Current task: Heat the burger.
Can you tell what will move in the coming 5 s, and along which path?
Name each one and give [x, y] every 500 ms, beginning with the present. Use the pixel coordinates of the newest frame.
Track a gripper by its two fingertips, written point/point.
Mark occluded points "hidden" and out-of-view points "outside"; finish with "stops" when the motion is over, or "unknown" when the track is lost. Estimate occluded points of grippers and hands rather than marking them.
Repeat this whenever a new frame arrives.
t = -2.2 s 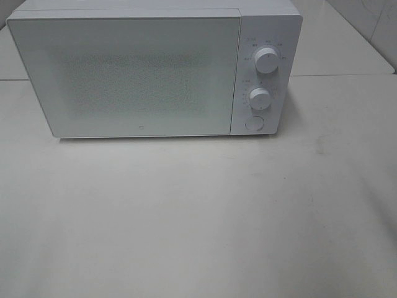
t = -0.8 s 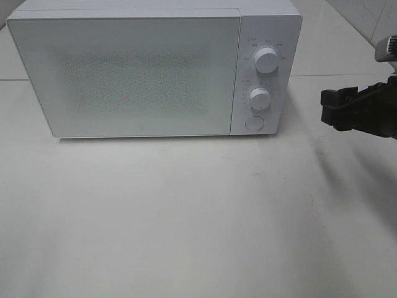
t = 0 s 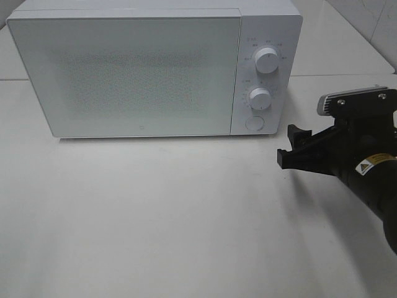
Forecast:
right gripper: [290, 129]/[294, 127] [271, 131]/[274, 130] [263, 124]/[267, 124] [272, 123]/[274, 125] [273, 132]/[273, 136] [263, 133]/[263, 136] [259, 122]/[259, 125] [254, 126]/[254, 130] [252, 122]/[252, 126] stops

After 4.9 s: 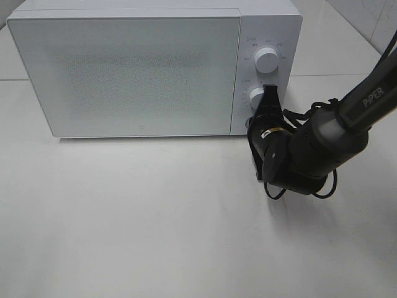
white microwave door: [131, 76] [129, 87] [105, 113] [84, 135] stops
right gripper: [252, 120]/[252, 124] [251, 118]/[251, 122] [250, 118]/[250, 122] [251, 116]/[251, 120] [256, 122]/[256, 125] [257, 136]/[257, 140] [241, 159]/[242, 162] [245, 166]/[248, 169] [254, 141]/[260, 165] [252, 91]/[263, 160] [239, 67]/[251, 153]

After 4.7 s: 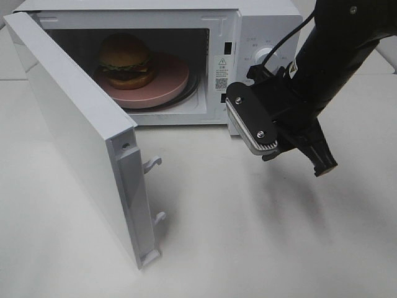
pink plate: [141, 80] [141, 80] [141, 80] [141, 80] [141, 80] [141, 80] [141, 80] [143, 80] [148, 79] [152, 78] [147, 80]
burger: [127, 61] [127, 61] [127, 61] [127, 61] [127, 61] [127, 61] [127, 61] [130, 61] [135, 60] [141, 58] [134, 60]
right gripper: [252, 74]/[264, 158] [233, 63]/[245, 150] [217, 49]/[228, 133] [196, 45]/[205, 122] [174, 50]/[182, 119] [166, 55]/[172, 121] [161, 57]/[165, 116] [161, 65]/[164, 110] [164, 77]/[166, 104] [167, 89]/[167, 97] [169, 89]/[170, 97]

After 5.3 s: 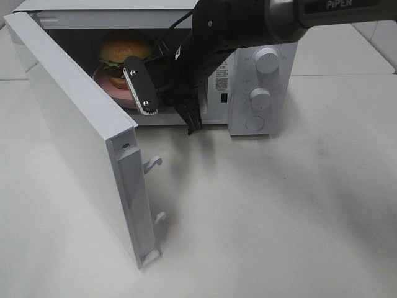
pink plate: [143, 81] [149, 87] [151, 93] [164, 103] [182, 109] [204, 122] [228, 129] [274, 130] [341, 120] hidden hidden
burger: [128, 61] [133, 66] [134, 72] [146, 84] [167, 83] [187, 95] [209, 97] [253, 96] [327, 81] hidden hidden
right gripper: [169, 89]/[170, 97] [178, 93]/[180, 101] [185, 99]/[187, 107] [204, 109]/[206, 117] [225, 118]/[226, 126] [252, 131]/[254, 139] [280, 140]/[282, 148] [331, 142]/[333, 150] [393, 132]/[395, 140] outside outside

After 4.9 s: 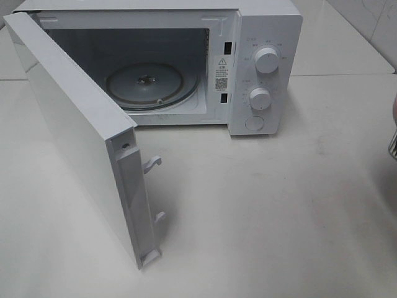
pink plate: hidden hidden hidden hidden hidden hidden [396, 227] [396, 224] [396, 222] [396, 219] [396, 217]
right gripper: outside outside outside outside [392, 217]/[393, 224] [385, 218]/[383, 226] [386, 209]/[375, 237] [380, 202]/[365, 252] outside outside outside

